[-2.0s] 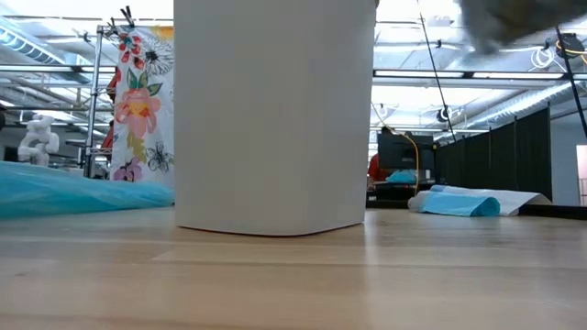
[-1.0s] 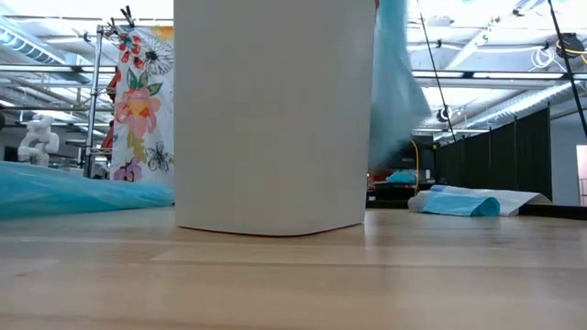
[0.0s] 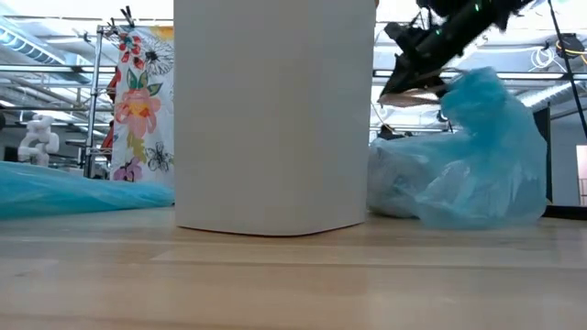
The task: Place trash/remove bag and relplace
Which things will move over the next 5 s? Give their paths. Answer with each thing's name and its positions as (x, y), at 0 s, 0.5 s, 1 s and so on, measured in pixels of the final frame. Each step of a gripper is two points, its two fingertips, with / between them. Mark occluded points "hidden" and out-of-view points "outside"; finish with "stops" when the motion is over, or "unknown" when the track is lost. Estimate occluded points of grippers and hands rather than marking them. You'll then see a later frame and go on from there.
filled blue trash bag: (461, 161) (467, 174) (462, 178) (456, 177) stops
robot's left gripper: outside outside outside outside outside outside (199, 16)/(200, 15) (137, 69)/(139, 68) (84, 130)/(89, 128) (83, 137)/(106, 130) (47, 148)/(71, 150)
robot's right gripper: (381, 97)/(381, 97) (380, 147)/(380, 147) (408, 223)/(408, 223) (376, 180)/(378, 181) (389, 132)/(399, 142) (406, 97)/(416, 103) (429, 93)/(439, 99) (439, 90)/(450, 95) (420, 97)/(430, 105) (424, 109)/(434, 116) (422, 109)/(432, 116)

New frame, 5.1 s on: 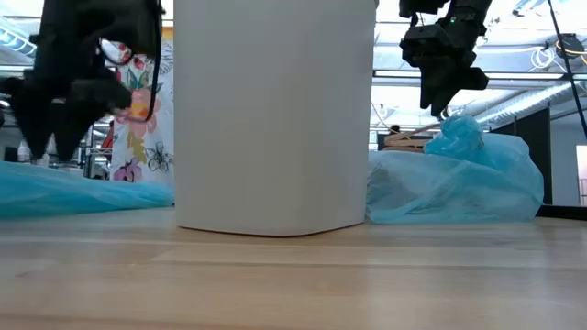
empty blue bin liner: (73, 192) (73, 197) (64, 154) (104, 93) (144, 32) hidden hidden hidden (358, 46) hidden hidden
robot's left gripper: (40, 153)/(64, 157) (0, 216)/(29, 218) (51, 151)/(51, 151) (95, 39)/(95, 38) outside outside outside outside outside outside outside
robot's right gripper: (422, 109)/(432, 115) (422, 107)/(432, 114) (422, 107)/(432, 114) (413, 104)/(422, 111) (383, 82)/(390, 92) outside/(358, 6) outside outside outside outside outside

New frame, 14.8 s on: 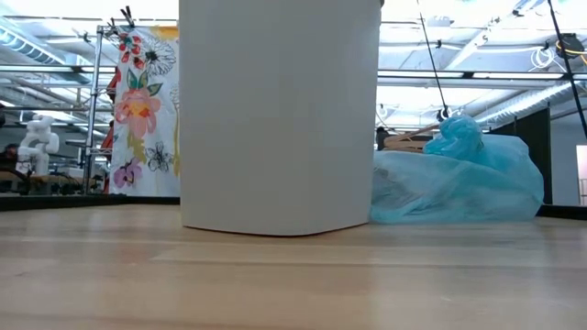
robot's left gripper: outside outside outside outside outside outside outside (258, 27)/(266, 15) (267, 9)/outside outside outside

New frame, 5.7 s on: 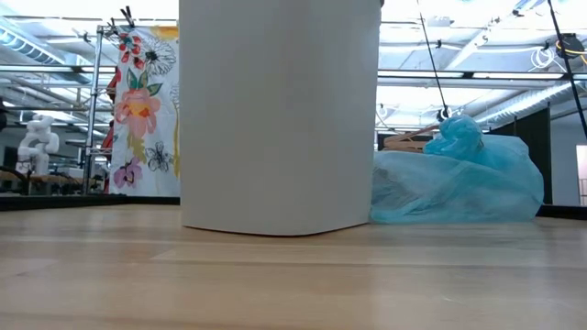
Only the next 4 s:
robot's left gripper: outside outside outside (325, 1)/outside outside (285, 13)/outside (273, 11)/outside (246, 10)/outside outside

